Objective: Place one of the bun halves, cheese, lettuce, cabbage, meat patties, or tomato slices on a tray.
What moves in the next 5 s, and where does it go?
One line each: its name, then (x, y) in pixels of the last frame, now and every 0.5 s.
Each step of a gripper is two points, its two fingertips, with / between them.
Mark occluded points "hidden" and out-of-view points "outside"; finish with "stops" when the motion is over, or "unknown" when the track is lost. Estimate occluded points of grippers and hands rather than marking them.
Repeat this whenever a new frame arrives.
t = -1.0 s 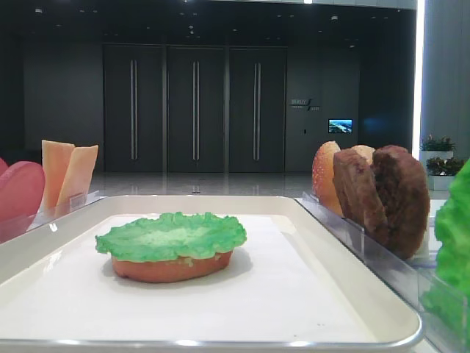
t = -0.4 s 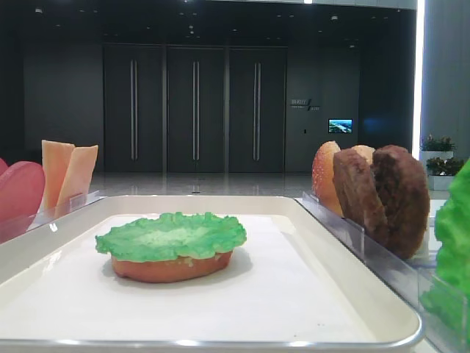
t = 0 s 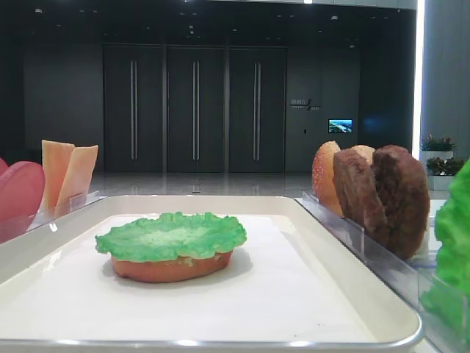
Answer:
red tomato slice: (15, 201) (15, 201) (15, 201) (15, 201) (15, 201) (15, 201) (15, 201) (20, 189) (79, 110) (200, 150) (212, 191)
robot's left gripper: outside outside outside outside outside outside/(39, 114) (10, 171)/(58, 172) (21, 203)/(27, 204) (78, 117)/(83, 116) (215, 159)/(219, 156) (220, 197)/(225, 194)

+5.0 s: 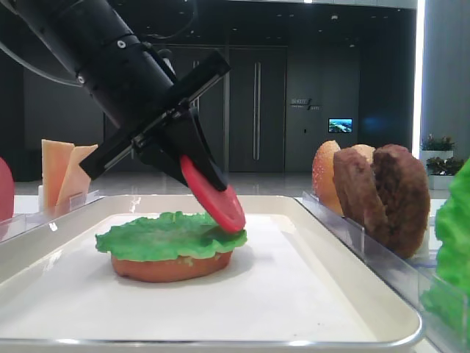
red tomato slice: (213, 194) (211, 198) (204, 205) (194, 216) (184, 227) stops
robot's left gripper: (219, 199)/(224, 196) (218, 204)/(223, 201) (213, 208)/(218, 205) (204, 212)/(213, 205) (153, 224)/(187, 207) (57, 138)/(107, 130) outside/(15, 70) outside outside stops

